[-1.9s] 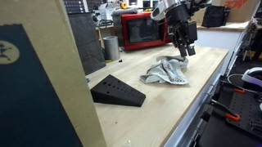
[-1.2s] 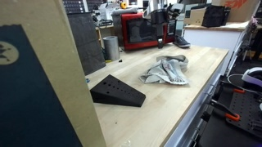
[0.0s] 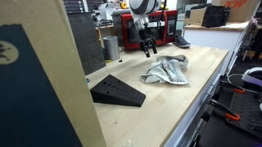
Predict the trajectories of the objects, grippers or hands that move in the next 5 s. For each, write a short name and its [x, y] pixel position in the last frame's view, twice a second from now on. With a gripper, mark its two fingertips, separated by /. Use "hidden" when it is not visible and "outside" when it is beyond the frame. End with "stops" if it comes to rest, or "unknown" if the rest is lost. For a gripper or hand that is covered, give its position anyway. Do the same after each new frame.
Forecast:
light grey towel: [167, 71] [167, 71] [167, 71] [167, 71] [166, 69] [169, 68] [172, 71] [174, 76] stops
gripper: [155, 54]/[149, 57] [160, 55]/[155, 59] [161, 58]/[158, 60] [161, 59]/[161, 59] [157, 53]/[157, 53] [168, 46]/[168, 46] [189, 51]/[190, 51] [191, 53]/[198, 51] [166, 54]/[171, 55] [157, 66]/[157, 69] [159, 67]/[161, 69]

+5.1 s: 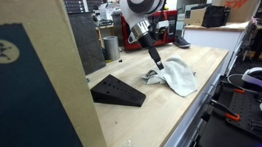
light grey towel: [174, 76] [174, 76] [164, 75] [150, 75] [141, 71] [139, 66] stops
gripper: [159, 66]/[162, 69] [160, 71]/[163, 73] [156, 71]/[157, 71] [139, 69]/[139, 69] [132, 65]/[131, 66] [136, 60]/[135, 60] [142, 54]/[138, 55] [150, 49]/[145, 49] [154, 56]/[150, 55] [159, 58]/[157, 57] [155, 62]/[152, 62]

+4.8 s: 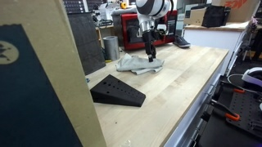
light grey towel: [139, 64] [139, 64] [139, 64] [139, 64] [138, 64] [141, 65] [150, 67] [153, 67] [151, 67] [146, 66] [140, 62]
gripper: [155, 62]/[152, 62] [154, 61]/[152, 62] [153, 60]/[150, 61] [159, 62]/[158, 63] [156, 65]/[156, 65] [158, 63]/[158, 63] [169, 61]/[169, 61] [169, 59]/[170, 58] [163, 59]/[163, 59] [154, 58]/[153, 57] [144, 51]/[143, 50]

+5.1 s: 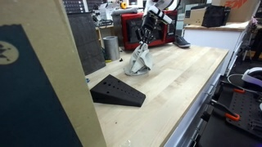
light grey towel: [139, 62] [136, 59] [135, 61] stops
gripper: [143, 50]/[142, 50] [142, 47]/[141, 47] [142, 55]/[141, 54] [137, 53]/[133, 52] [136, 42]/[127, 36] [137, 37]/[126, 28] [144, 49]/[133, 40] [144, 60]/[136, 51] [147, 65]/[139, 56] [149, 67]/[140, 57] [143, 49]/[136, 35]

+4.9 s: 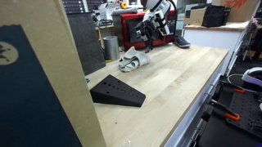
gripper: [147, 53]/[139, 40] [131, 50]/[123, 36] [129, 56]/[121, 45] [138, 62]/[131, 53] [140, 63]/[132, 54] [140, 59]/[133, 50] [134, 58]/[127, 49] [129, 59]/[121, 52] [128, 51]/[120, 45] [142, 33]/[137, 25] [162, 26]/[160, 19]

